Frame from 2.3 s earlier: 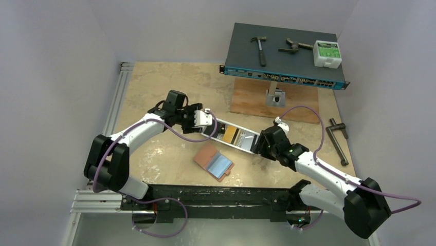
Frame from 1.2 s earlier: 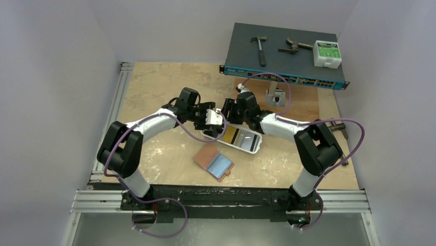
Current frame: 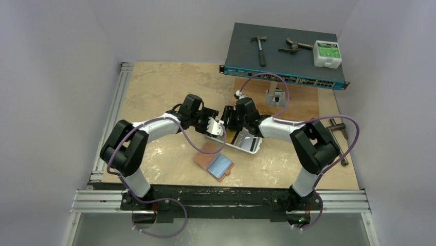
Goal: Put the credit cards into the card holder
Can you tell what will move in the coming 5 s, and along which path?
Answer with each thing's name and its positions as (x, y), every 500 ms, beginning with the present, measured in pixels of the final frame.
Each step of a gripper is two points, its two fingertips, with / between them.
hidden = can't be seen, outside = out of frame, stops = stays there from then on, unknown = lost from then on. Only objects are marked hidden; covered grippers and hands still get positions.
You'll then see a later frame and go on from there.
black credit card: hidden hidden hidden (213, 127) (209, 130) (201, 132) (198, 134) (198, 136) (195, 135) (195, 135) (196, 131)
robot's left gripper: (215, 115)/(212, 127) (214, 115)/(211, 127) (214, 113)/(211, 127) (200, 104)/(200, 123) (197, 115)/(197, 134) (196, 123)/(195, 141) (196, 130)/(195, 143) (195, 137)/(195, 141) (196, 142)/(196, 143) (193, 135)/(193, 135) (195, 135)/(195, 135)
robot's right gripper: (218, 125)/(227, 126) (218, 126)/(225, 127) (219, 127)/(220, 127) (218, 123)/(219, 123) (217, 123)/(218, 123) (207, 128)/(208, 127) (204, 129)/(205, 129) (202, 131)/(202, 130) (195, 132)/(205, 123) (205, 115)/(222, 115) (214, 124)/(228, 121)

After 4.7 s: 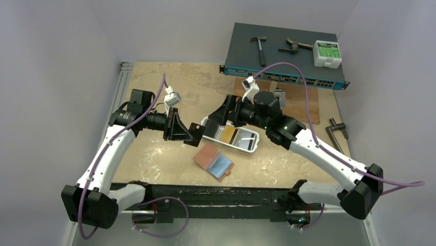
black credit card: (195, 135) (198, 128) (198, 130) (198, 131) (198, 133) (228, 148) (244, 159) (242, 162) (241, 162) stops
robot's left gripper: (193, 137)/(194, 138) (197, 131)/(197, 131) (198, 130)/(198, 130) (197, 134)/(197, 134) (197, 133)/(199, 137) (205, 144)/(212, 156) (210, 149)/(219, 167) (206, 142)/(214, 161) (199, 143)/(209, 158) (198, 147)/(209, 159) (200, 150)/(209, 159)
robot's right gripper: (209, 116)/(225, 116) (218, 131)/(229, 127) (201, 132)/(208, 127) (199, 128)/(200, 127) (200, 130)/(201, 129) (234, 143)/(235, 143) (246, 156)/(247, 156) (244, 159)/(245, 159) (243, 159)/(244, 159) stops

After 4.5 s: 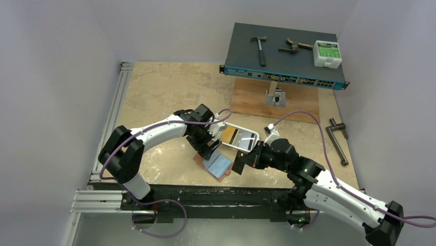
black credit card: (239, 163) (238, 163) (238, 165) (238, 169) (237, 178) (236, 186) stops
brown and blue card holder: (214, 162) (215, 163) (217, 164) (220, 166) stops
robot's left gripper: (198, 147)/(209, 159) (200, 150)/(209, 159) (202, 156)/(207, 159) (207, 158)/(208, 158) stops
robot's right gripper: (241, 159)/(242, 159) (240, 159)/(241, 160) (239, 161)/(240, 161) (240, 165)/(240, 165) (239, 176)/(240, 176) (236, 181)/(237, 181) stops

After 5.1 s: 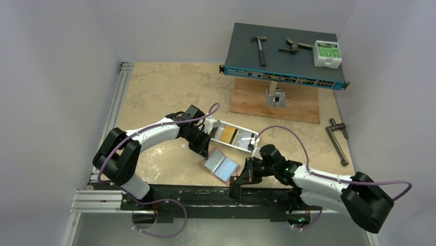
black credit card: (236, 188) (235, 187) (234, 186) (236, 188) (236, 188) (235, 187) (234, 187) (232, 184) (226, 176) (223, 173) (221, 172)
robot's right gripper: (235, 183)/(236, 183) (235, 182)/(235, 182) (235, 181)/(235, 181) (236, 184)/(237, 184) (235, 183)/(236, 183) (235, 182)/(236, 182) (234, 182)/(235, 182) (232, 180)/(233, 180) (228, 174)/(228, 174) (222, 168)/(223, 169) (220, 167)/(221, 167)

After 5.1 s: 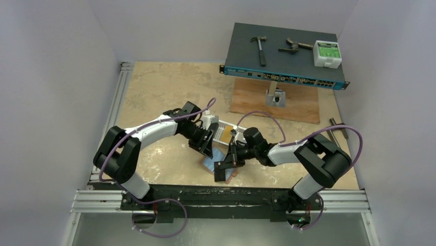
black credit card: (220, 171) (220, 171) (220, 171) (219, 166) (222, 162) (224, 150) (229, 145) (231, 142) (229, 143) (227, 145) (226, 147)
brown and blue card holder: (219, 164) (219, 164) (220, 164) (220, 163) (219, 162) (220, 162) (221, 160) (220, 151) (219, 142) (220, 137) (221, 134)
robot's left gripper: (206, 154)/(213, 157) (208, 157)/(212, 159) (212, 159)/(213, 159) (212, 158)/(213, 158) (212, 156)/(212, 157) (213, 156)/(214, 156) (215, 155)/(215, 155) (213, 148)/(213, 149) (214, 136)/(214, 137) (211, 133)/(212, 134) (213, 130)/(213, 131)
robot's right gripper: (220, 167)/(220, 167) (220, 167)/(220, 167) (220, 167)/(221, 167) (220, 162)/(220, 162) (222, 158)/(223, 158) (225, 147)/(226, 147) (233, 144)/(233, 144) (236, 138)/(236, 138) (231, 139)/(231, 138) (229, 142)/(229, 142) (228, 144)/(228, 144)

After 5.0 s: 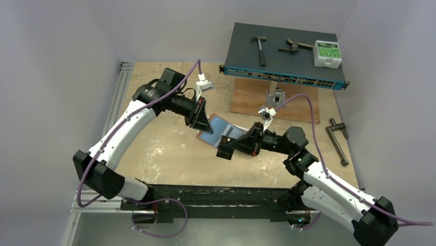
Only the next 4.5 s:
black credit card: (226, 147) (225, 148) (224, 148) (222, 145) (223, 148) (223, 150) (223, 148) (223, 145) (223, 139) (221, 137)
robot's right gripper: (228, 144)/(228, 144) (227, 145)/(227, 145) (226, 146)/(226, 145) (224, 141)/(224, 140) (225, 143)/(225, 143) (225, 146)/(225, 146) (225, 145)/(225, 145) (225, 141)/(225, 140) (226, 134)/(226, 134) (224, 133)/(224, 132)

